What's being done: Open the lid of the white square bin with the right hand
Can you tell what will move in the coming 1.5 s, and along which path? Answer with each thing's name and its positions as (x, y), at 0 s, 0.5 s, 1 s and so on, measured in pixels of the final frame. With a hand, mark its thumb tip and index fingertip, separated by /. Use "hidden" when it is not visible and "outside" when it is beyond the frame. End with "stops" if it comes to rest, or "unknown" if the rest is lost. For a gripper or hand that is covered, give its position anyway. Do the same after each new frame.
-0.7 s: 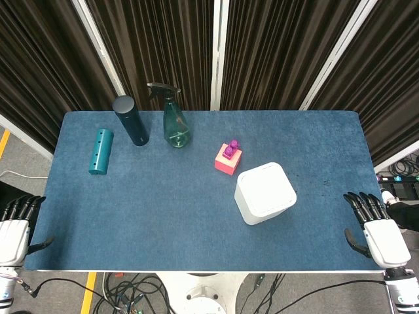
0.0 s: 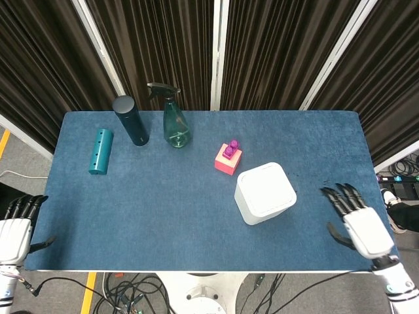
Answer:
white square bin lid: (266, 189) (266, 189) (265, 189) (262, 168)
right robot hand: (328, 222)/(321, 189) (289, 217)/(274, 198) (282, 215)/(269, 201) (309, 217)/(298, 189)

